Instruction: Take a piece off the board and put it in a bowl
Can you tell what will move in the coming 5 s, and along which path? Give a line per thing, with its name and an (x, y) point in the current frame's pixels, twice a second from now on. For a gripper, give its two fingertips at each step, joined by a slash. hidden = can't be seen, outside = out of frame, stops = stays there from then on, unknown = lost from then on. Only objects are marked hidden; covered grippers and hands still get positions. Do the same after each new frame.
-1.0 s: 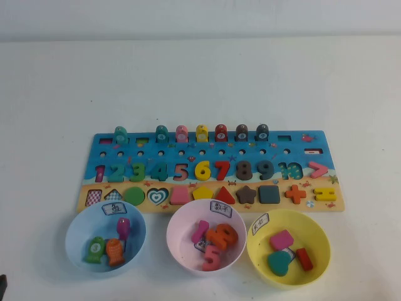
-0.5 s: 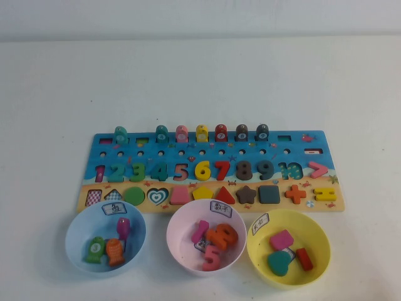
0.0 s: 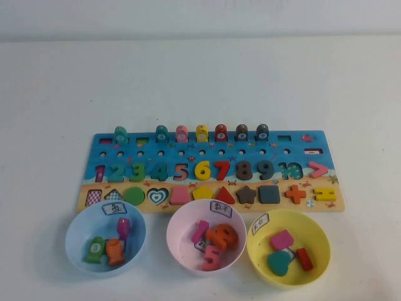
robot's left gripper: outside outside (73, 106)/(73, 106) (135, 127)/(135, 127) (148, 188)/(148, 188) (141, 166)/(157, 171) (151, 172)/(169, 176) (155, 167)/(172, 171) (153, 172)/(171, 176) (155, 173)/(167, 176) (155, 173)/(167, 176)

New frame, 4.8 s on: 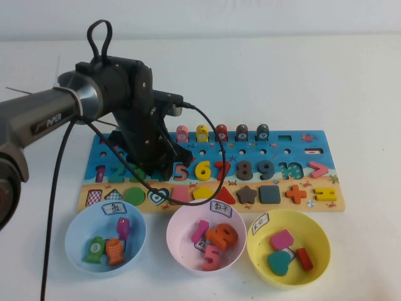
teal number 4 piece: (159, 172) (160, 172) (160, 169) hidden hidden hidden (195, 242) stops
robot's left gripper: (155, 173)/(167, 176) (156, 171)/(168, 175) (156, 168)/(168, 172) (158, 158)/(170, 165) (202, 212)/(214, 223) (202, 218)/(225, 239) (204, 189)/(206, 190) (161, 203)/(162, 203) (137, 207)/(138, 208) (25, 237)/(25, 237) outside

